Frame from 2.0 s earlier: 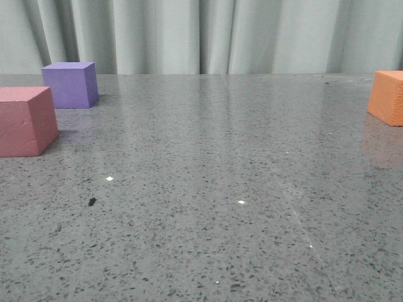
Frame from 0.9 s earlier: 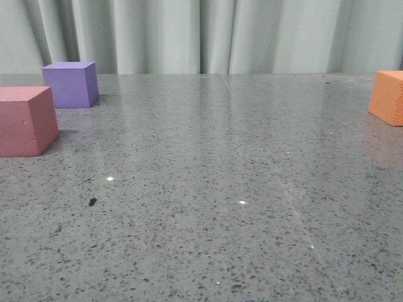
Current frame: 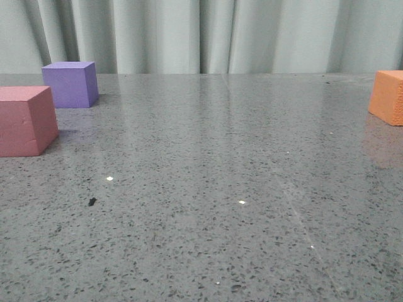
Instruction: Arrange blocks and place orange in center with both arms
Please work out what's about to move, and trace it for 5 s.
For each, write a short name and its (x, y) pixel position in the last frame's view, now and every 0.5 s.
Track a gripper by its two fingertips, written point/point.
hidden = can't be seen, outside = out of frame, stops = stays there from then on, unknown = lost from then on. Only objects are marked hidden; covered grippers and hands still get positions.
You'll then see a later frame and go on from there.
orange foam block: (394, 98) (394, 98) (394, 98) (394, 98) (378, 86) (248, 47) (191, 84) (185, 94) (182, 96) (179, 98) (179, 98)
robot's right gripper: outside outside (391, 45)/outside (379, 90)/outside (366, 83)/(402, 83) (235, 32)/(268, 39) (173, 75)/(207, 82) (162, 84)/(203, 91) (153, 48)/(199, 58) outside outside

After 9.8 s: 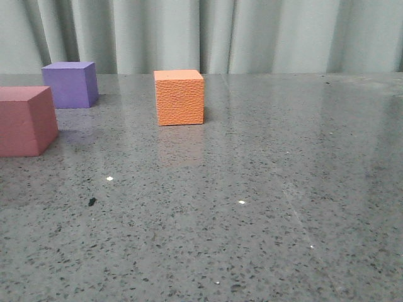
orange foam block: (179, 98) (179, 98) (179, 98) (179, 98) (179, 98) (179, 98) (179, 98) (181, 93) (176, 65) (113, 51) (50, 37)
robot's left gripper: outside outside (186, 4)/(232, 5) (161, 24)/(205, 25) (158, 40)/(201, 41) (162, 68)/(204, 70) (163, 75)/(204, 77) (168, 92)/(201, 94) (164, 69)/(192, 73) outside (36, 14)/(70, 18)

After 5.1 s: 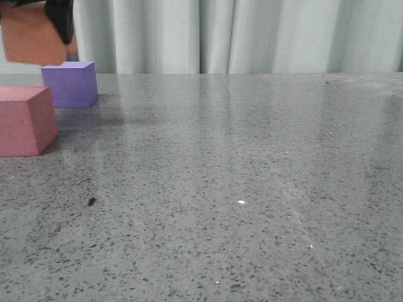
orange foam block: (37, 34) (35, 46) (40, 66) (49, 88) (52, 93) (54, 98) stops
robot's left gripper: (29, 28)/(64, 30) (32, 40)/(65, 41) (33, 53)/(64, 54) (43, 88)/(73, 88) (44, 96)/(74, 96) (45, 99)/(84, 99) (38, 78)/(80, 78) outside outside outside outside

